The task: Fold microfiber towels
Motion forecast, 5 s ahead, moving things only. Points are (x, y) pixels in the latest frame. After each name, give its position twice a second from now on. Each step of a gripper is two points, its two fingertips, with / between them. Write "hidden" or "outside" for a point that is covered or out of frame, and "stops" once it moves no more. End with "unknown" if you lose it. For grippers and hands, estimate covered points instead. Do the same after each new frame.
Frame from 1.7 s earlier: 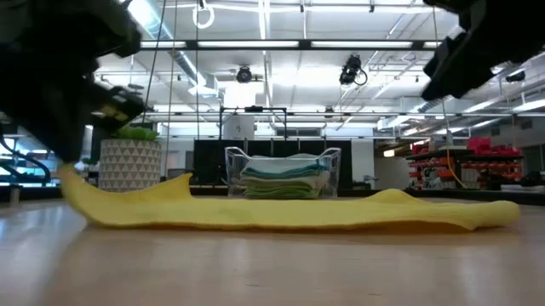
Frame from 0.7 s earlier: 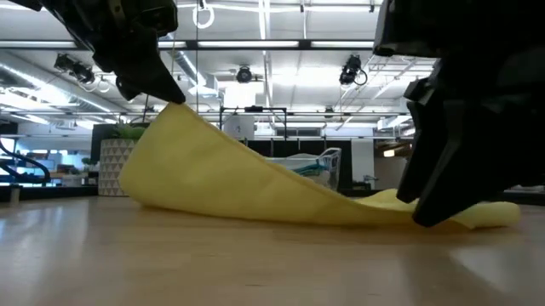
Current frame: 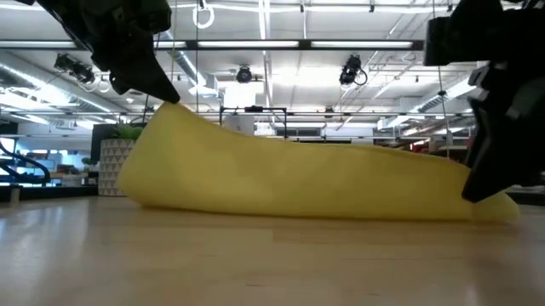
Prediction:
yellow microfiber towel: (294, 180) (291, 181) (287, 182) (280, 186) (278, 192) (277, 192) (271, 181) (267, 184) (273, 192) (278, 197) (276, 200)
robot's left gripper: (177, 100)/(177, 100) (153, 100)/(153, 99) (135, 103)/(136, 103) (138, 132)/(138, 132) (144, 137)/(144, 137) (140, 138)/(140, 137) (143, 132)/(143, 132) (157, 137)/(157, 138) (182, 160)/(182, 160) (178, 173)/(181, 175) (192, 155)/(194, 157)
robot's right gripper: (470, 199)/(465, 189) (461, 150)/(460, 146) (493, 123)/(481, 130) (490, 214)/(463, 198) (432, 198)/(417, 170) (418, 183)/(418, 181) (397, 137)/(397, 137) (376, 160)/(376, 159) (373, 166)/(373, 166) (371, 172)/(372, 170) (352, 125)/(363, 127)

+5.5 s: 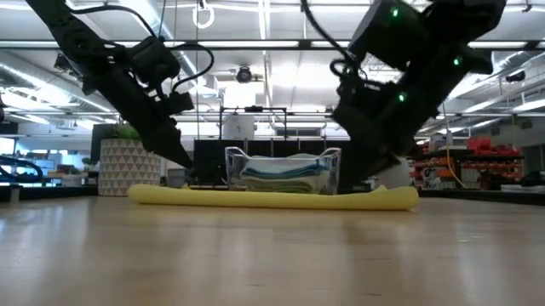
yellow microfiber towel: (276, 200) (298, 201) (320, 202) (334, 202) (335, 201) (333, 201) (332, 201) (341, 203) (345, 203) (345, 203) (330, 205)
robot's left gripper: (192, 167)/(192, 167) (195, 167)/(195, 167) (186, 176)/(185, 171) (196, 193)/(196, 190) (215, 172)/(215, 171) (208, 197)/(209, 197) (217, 188)/(217, 188) (218, 184)/(220, 184) (214, 154)/(216, 153) (187, 101)/(187, 100) (184, 97)/(183, 96)
robot's right gripper: (342, 181)/(344, 181) (423, 203)/(423, 203) (417, 127)/(417, 128) (414, 141)/(414, 141) (411, 138)/(411, 138) (395, 135)/(395, 135) (377, 211)/(378, 211) (388, 212)/(388, 212) (349, 127)/(351, 131) (277, 130)/(277, 130) (231, 184)/(231, 185)

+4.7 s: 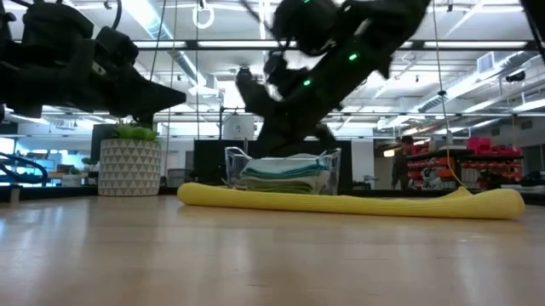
yellow microfiber towel: (345, 203) (319, 207) (294, 210) (277, 209) (260, 208) (243, 207) stops
robot's left gripper: (185, 97)/(184, 96) (184, 99)/(183, 98) (182, 108)/(182, 107) (181, 115)/(181, 114) (190, 105)/(189, 105) (185, 110)/(184, 109) (184, 97)/(183, 97) (179, 97)/(178, 96) (174, 95)/(174, 95) (162, 148)/(161, 147) (119, 169)/(83, 171)
robot's right gripper: (255, 152)/(256, 153) (210, 205)/(210, 206) (198, 149)/(199, 149) (394, 170)/(394, 170) (348, 204)/(348, 204) (307, 143)/(307, 143) (355, 167)/(355, 167) (355, 177)/(355, 177) (347, 192)/(348, 192) (306, 180)/(306, 180) (298, 136)/(298, 136)

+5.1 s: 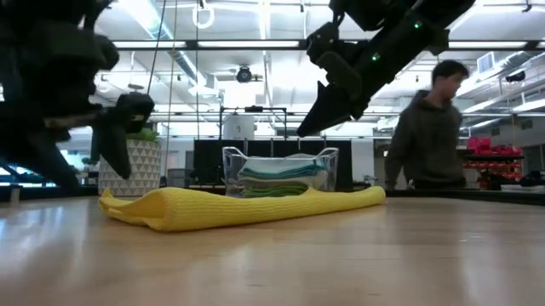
yellow microfiber towel: (241, 207) (243, 208) (253, 210) (271, 214) (271, 214) (266, 214) (247, 215) (223, 217) (221, 217) (207, 218) (177, 218)
robot's left gripper: (126, 177)/(76, 188) (130, 201)/(118, 207) (133, 166)/(130, 166) (110, 203)/(60, 212) (197, 193)/(138, 220) (164, 227)/(161, 229) (162, 140)/(160, 141) (114, 198)/(108, 200) (105, 199)/(101, 200) (84, 202)/(81, 203) (69, 219)/(35, 231)
robot's right gripper: (300, 134)/(300, 134) (301, 133)/(301, 133) (326, 120)/(326, 122) (343, 105)/(342, 108) (354, 93)/(352, 98) (357, 91)/(355, 95) (359, 93)/(357, 97) (350, 107)/(349, 111) (272, 171)/(273, 171) (273, 203)/(273, 203) (277, 204)/(277, 204)

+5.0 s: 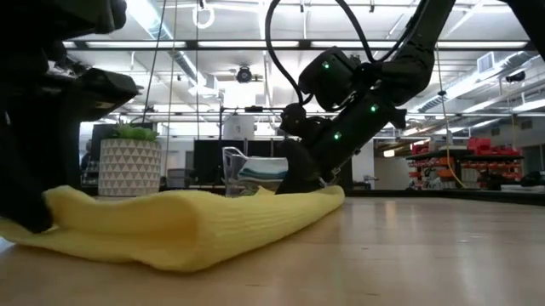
yellow microfiber towel: (179, 218) (166, 218) (168, 218) (170, 220) (170, 221) (170, 223) (224, 199) (266, 163) (279, 152) (285, 149) (294, 143)
robot's left gripper: (68, 219)/(41, 228) (51, 172)/outside (33, 133)/(21, 131) (41, 153)/outside (46, 192)/outside (45, 228)/outside (97, 177)/(95, 177) (166, 112)/(164, 110) (181, 89)/(180, 88) (194, 79)/(194, 78) (184, 64)/(183, 62)
robot's right gripper: (277, 204)/(277, 204) (278, 205)/(278, 205) (278, 207)/(279, 207) (281, 194)/(281, 194) (279, 184)/(279, 184) (277, 170)/(277, 170) (315, 101)/(312, 103) (385, 76)/(358, 98) (405, 64)/(359, 85) (343, 105)/(343, 93) (369, 94)/(368, 93)

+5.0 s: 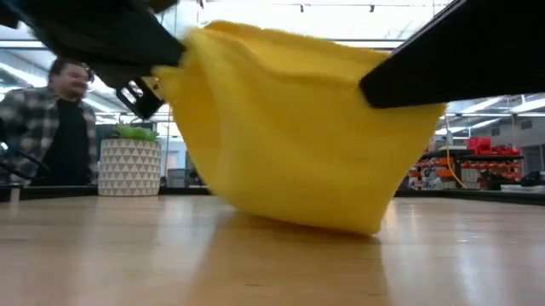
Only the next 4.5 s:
yellow microfiber towel: (294, 143) (261, 140) (251, 181) (263, 196) (272, 194) (277, 191) (279, 190) (277, 188) (282, 189) (292, 191)
robot's left gripper: (184, 64)/(183, 62) (178, 46)/(178, 45) (220, 147)/(220, 147) (218, 158)/(220, 158) (199, 176)/(198, 176) (220, 189)/(220, 189) (225, 188)/(225, 188) (219, 180)/(219, 180) (233, 200)/(233, 200) (245, 201)/(245, 201)
robot's right gripper: (369, 94)/(368, 93) (340, 18)/(340, 18) (319, 151)/(319, 151) (315, 173)/(316, 173) (306, 171)/(307, 171) (295, 167)/(296, 167) (289, 163)/(290, 163) (291, 173)/(291, 173) (286, 150)/(286, 150) (292, 164)/(292, 164)

